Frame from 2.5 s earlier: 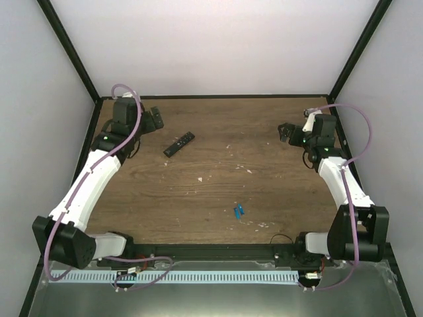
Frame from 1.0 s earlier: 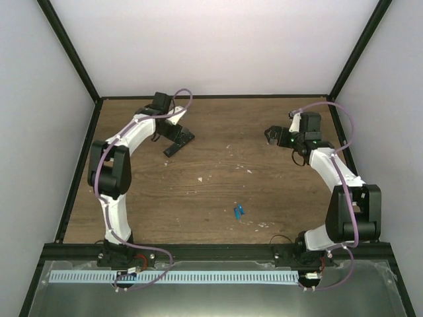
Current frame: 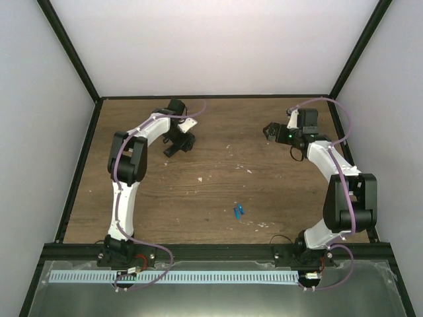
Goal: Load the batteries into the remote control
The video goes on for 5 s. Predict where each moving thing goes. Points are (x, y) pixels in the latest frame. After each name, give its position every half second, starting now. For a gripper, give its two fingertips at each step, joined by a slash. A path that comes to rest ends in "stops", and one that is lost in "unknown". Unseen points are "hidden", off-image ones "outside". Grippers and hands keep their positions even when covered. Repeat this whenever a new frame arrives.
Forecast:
black remote control: (179, 145) (181, 145) (183, 145) (194, 142) (209, 143) (217, 141) (217, 141) (217, 139) (217, 137) (221, 138) (227, 142)
robot's left gripper: (175, 138)/(189, 148) (179, 141)/(188, 148) (181, 141)/(187, 145) (191, 127)/(197, 127) (207, 143)/(214, 141) (215, 138)/(221, 135) (215, 138)/(221, 136) (214, 135)/(221, 132) (214, 134)/(221, 132) (205, 133)/(223, 126) (192, 121)/(206, 107)
robot's right gripper: (266, 130)/(287, 134) (265, 131)/(286, 135) (264, 131)/(284, 135) (240, 141)/(257, 141) (224, 144)/(237, 141) (215, 150)/(226, 148) (212, 149)/(220, 147) (213, 149)/(216, 148) (216, 148)/(217, 148) (220, 148)/(221, 147) (233, 150)/(235, 149)

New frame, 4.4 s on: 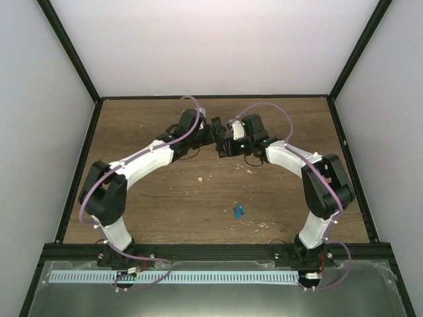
black remote control: (219, 137) (225, 141) (233, 142) (229, 141) (225, 139) (224, 138) (223, 136) (223, 135) (223, 134) (220, 138) (217, 141)
robot's left gripper: (206, 136)/(225, 129) (190, 121)/(205, 109) (200, 124)/(211, 109) (205, 134)/(214, 120) (209, 134)/(217, 122) (213, 134)/(218, 126) (213, 134)/(216, 129) (213, 132)/(214, 130) (212, 131)/(214, 130) (207, 135)/(208, 134) (210, 136)/(211, 136)
robot's right gripper: (218, 148)/(220, 147) (234, 150)/(235, 149) (241, 145)/(243, 143) (237, 142)/(238, 141) (233, 140)/(234, 139) (232, 136)/(233, 135) (232, 137)/(233, 136) (232, 137)/(233, 135) (226, 141)/(234, 132) (216, 148)/(234, 128) (217, 169)/(232, 147)

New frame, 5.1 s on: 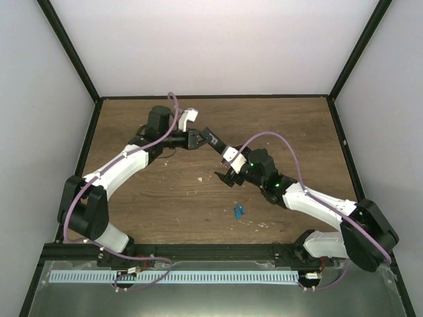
black remote control: (217, 143) (217, 152) (217, 155) (217, 154) (215, 152) (212, 149) (209, 147) (206, 139) (197, 130) (186, 126) (183, 127)
black battery cover: (226, 152) (225, 161) (224, 164) (224, 163) (222, 160) (219, 157) (217, 156) (211, 176) (207, 197) stops
robot's left gripper: (210, 138)/(211, 138) (211, 149)/(212, 149) (212, 149)/(212, 149) (212, 149)/(212, 149) (209, 145)/(210, 146) (205, 143)/(206, 143) (203, 141)/(204, 141) (196, 128)/(197, 128) (192, 125)/(193, 125) (178, 121)/(179, 121) (175, 124)/(176, 123)
robot's right gripper: (217, 170)/(232, 148) (217, 172)/(229, 152) (220, 173)/(227, 161) (223, 170)/(228, 162) (221, 168)/(226, 160) (219, 166)/(224, 158) (218, 166)/(223, 157) (223, 173)/(226, 166) (223, 176)/(229, 165) (206, 181)/(213, 171) (202, 199)/(213, 193)

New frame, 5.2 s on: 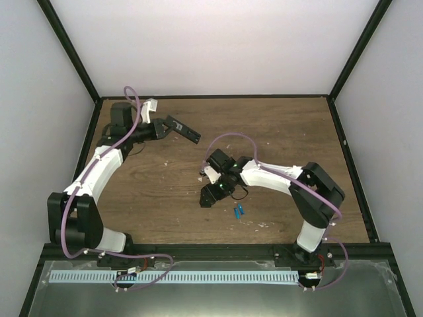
black battery cover: (206, 200) (206, 200) (203, 200) (201, 202) (202, 202) (202, 204) (203, 209) stops
robot's right gripper: (202, 202)/(213, 196) (198, 203)/(210, 197) (199, 204)/(210, 198) (199, 203)/(210, 198) (196, 203)/(207, 196) (195, 207)/(206, 200) (195, 207)/(205, 200) (194, 206)/(205, 198) (194, 211)/(204, 203) stops

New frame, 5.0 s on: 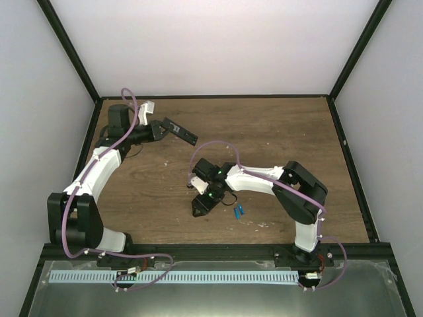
black battery cover: (201, 209) (200, 209) (200, 209) (200, 206) (202, 202) (205, 198) (208, 194) (211, 190) (216, 186) (225, 185) (229, 189)
robot's right gripper: (195, 214)/(205, 205) (195, 214)/(204, 205) (195, 212)/(204, 203) (195, 211)/(204, 202) (198, 206)/(207, 197) (202, 201)/(209, 194) (205, 196)/(211, 191) (207, 192)/(210, 189) (210, 186)/(210, 185) (220, 182)/(221, 182) (228, 185)/(229, 185)

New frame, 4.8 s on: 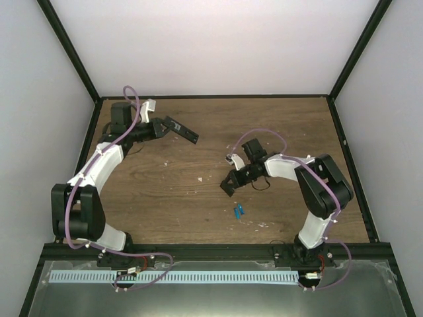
black remote control: (181, 130) (181, 129) (182, 147) (182, 165) (182, 163) (182, 161) (183, 157) (184, 159) (185, 159) (188, 164) (191, 172)
blue battery: (237, 213) (237, 213) (237, 213) (237, 213) (237, 213) (236, 213) (234, 214) (232, 215) (233, 212) (223, 195) (209, 174)
robot's left gripper: (173, 125)/(174, 125) (173, 124)/(174, 123) (174, 141)/(175, 141) (173, 161)/(174, 161) (173, 158)/(174, 158) (173, 155)/(174, 154) (174, 153)/(175, 153) (175, 155)/(175, 155) (176, 154)/(176, 154) (178, 159)/(179, 158) (181, 166)/(181, 165)
robot's right gripper: (224, 184)/(225, 184) (232, 183)/(237, 181) (241, 173)/(249, 171) (230, 197)/(237, 195) (232, 207)/(236, 206) (232, 209)/(237, 208) (230, 210)/(234, 209) (230, 209)/(233, 209) (231, 209)/(233, 208) (218, 182)/(219, 181) (204, 164)/(204, 164)

